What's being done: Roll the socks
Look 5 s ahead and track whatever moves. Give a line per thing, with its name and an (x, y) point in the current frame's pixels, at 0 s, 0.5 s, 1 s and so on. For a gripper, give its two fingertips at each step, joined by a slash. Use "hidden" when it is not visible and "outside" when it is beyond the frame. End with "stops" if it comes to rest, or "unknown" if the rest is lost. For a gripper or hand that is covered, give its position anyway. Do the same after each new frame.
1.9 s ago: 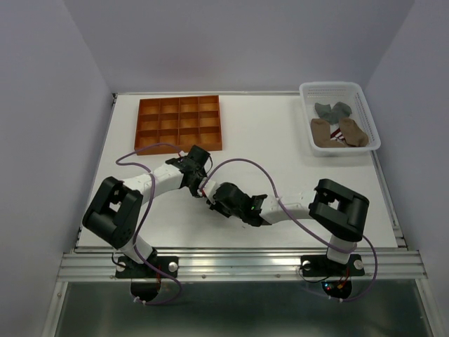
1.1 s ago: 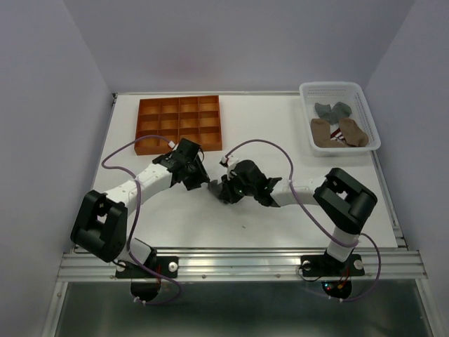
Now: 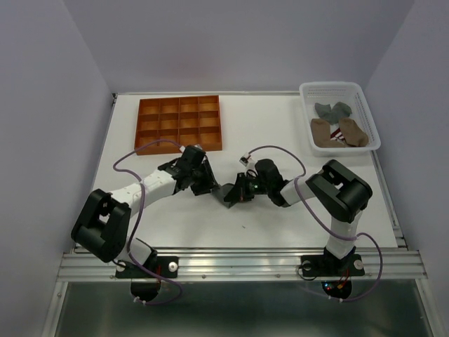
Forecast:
rolled grey socks: (226, 195) (228, 194) (230, 193) (231, 193) (230, 192) (228, 192) (224, 192) (220, 191) stops
robot's left gripper: (210, 190)/(219, 187) (214, 195)/(223, 192) (215, 194)/(223, 191) (215, 193)/(223, 190) (216, 191)/(223, 188) (216, 192)/(224, 189) (210, 190)/(219, 187) (200, 178)/(208, 174) (198, 179)/(206, 174) (197, 183)/(205, 179) (192, 183)/(201, 179)
robot's right gripper: (224, 199)/(224, 199) (227, 197)/(227, 197) (226, 197)/(226, 197) (229, 182)/(232, 181) (220, 192)/(223, 189) (222, 196)/(226, 192) (223, 195)/(227, 191) (224, 193)/(228, 188) (226, 190)/(226, 190) (216, 197)/(216, 197) (215, 201)/(215, 201)

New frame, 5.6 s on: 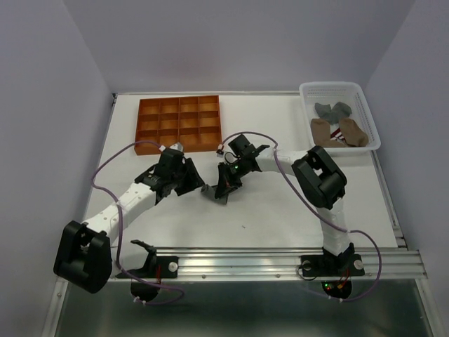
robot's left gripper: (194, 188)/(204, 183) (202, 192)/(212, 188) (208, 189)/(211, 188) (208, 187)/(210, 186) (209, 187)/(211, 186) (209, 187)/(212, 186) (209, 187)/(212, 186) (209, 188)/(212, 186) (209, 187)/(213, 186) (208, 183)/(213, 181) (206, 181)/(212, 179)
robot's right gripper: (216, 197)/(216, 197) (216, 196)/(216, 196) (216, 196)/(217, 196) (220, 183)/(223, 182) (221, 195)/(223, 191) (218, 197)/(220, 193) (218, 194)/(220, 190) (218, 196)/(220, 192) (218, 196)/(219, 192) (221, 193)/(221, 192) (220, 190)/(220, 190)

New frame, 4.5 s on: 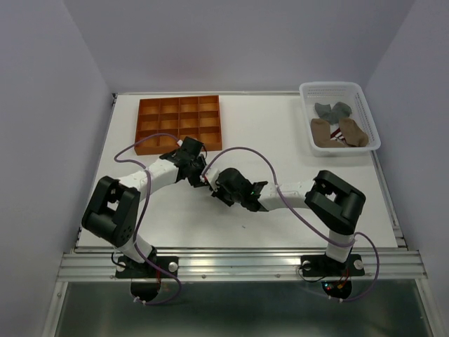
rolled grey socks: hidden (218, 185) (218, 180) (219, 180) (219, 180) (219, 178) (218, 178) (216, 183) (211, 190) stops
robot's left gripper: (208, 183)/(213, 181) (206, 181)/(212, 179) (206, 181)/(213, 178) (210, 184)/(212, 183) (213, 180)/(214, 179) (214, 178)/(215, 178) (213, 178)/(216, 177) (205, 175)/(211, 173) (191, 180)/(199, 175) (196, 189)/(204, 184) (200, 191)/(203, 190)
robot's right gripper: (221, 193)/(221, 192) (220, 190)/(220, 190) (221, 180)/(221, 180) (220, 182)/(220, 182) (219, 181)/(223, 177) (222, 185)/(225, 177) (224, 182)/(225, 178) (215, 185)/(216, 183) (213, 193)/(214, 192) (210, 195)/(211, 195) (209, 196)/(211, 195)

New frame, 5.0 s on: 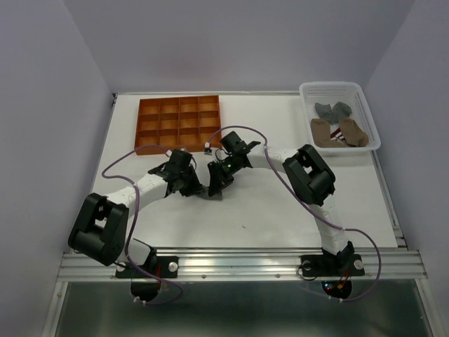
rolled grey socks: (210, 192) (209, 190) (210, 189) (210, 189) (210, 187) (209, 185) stops
robot's left gripper: (200, 191)/(203, 190) (201, 189)/(202, 188) (202, 188)/(202, 188) (202, 188)/(202, 188) (201, 187)/(201, 187) (199, 186)/(202, 185) (198, 178)/(202, 176) (197, 176)/(202, 173) (186, 165)/(191, 162) (165, 173)/(171, 169) (165, 175)/(170, 170)
robot's right gripper: (209, 196)/(211, 195) (212, 189)/(217, 185) (218, 189)/(223, 183) (216, 188)/(216, 188) (220, 185)/(220, 185) (221, 183)/(222, 183) (220, 176)/(225, 172) (214, 177)/(219, 170) (211, 180)/(216, 172) (202, 192)/(206, 181) (206, 192)/(211, 181)

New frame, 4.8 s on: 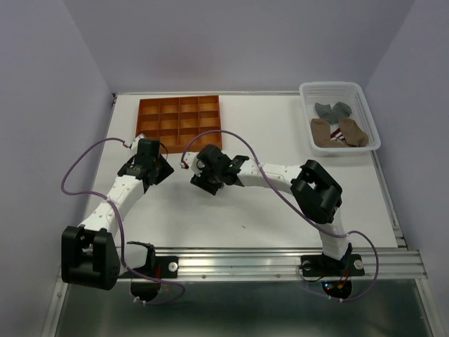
rolled grey socks: (210, 183) hidden hidden hidden (210, 162) hidden hidden hidden hidden hidden (205, 141)
robot's right gripper: (205, 190)/(209, 179) (208, 188)/(212, 177) (209, 176)/(209, 176) (211, 162)/(211, 162) (213, 144)/(214, 144) (213, 110)/(213, 110) (212, 117)/(212, 117) (208, 132)/(208, 132) (207, 140)/(208, 139) (207, 143)/(207, 143) (206, 145)/(209, 141)

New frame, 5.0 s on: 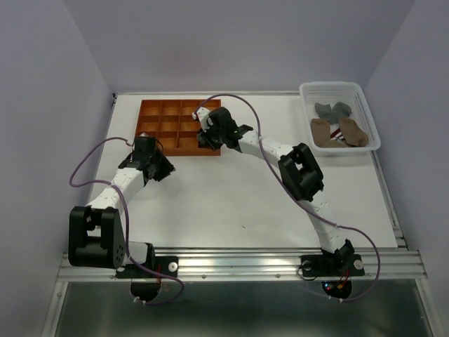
loose grey socks: (333, 112) (333, 112) (333, 112) (333, 112) (333, 112) (333, 112) (333, 112) (333, 112) (329, 112) (333, 96) (276, 133)
robot's left gripper: (169, 172)/(173, 169) (170, 172)/(174, 168) (170, 170)/(175, 166) (172, 171)/(176, 167) (172, 171)/(177, 167) (169, 163)/(176, 157) (151, 142)/(168, 127) (152, 144)/(169, 130) (152, 144)/(169, 131) (153, 142)/(170, 128) (157, 152)/(174, 138)
robot's right gripper: (206, 145)/(210, 141) (202, 142)/(208, 134) (203, 133)/(203, 133) (201, 142)/(201, 142) (201, 145)/(201, 145) (211, 127)/(215, 123) (305, 89)/(330, 93) (318, 100)/(338, 106) (326, 110)/(330, 111) (332, 98)/(332, 98) (278, 115)/(278, 115)

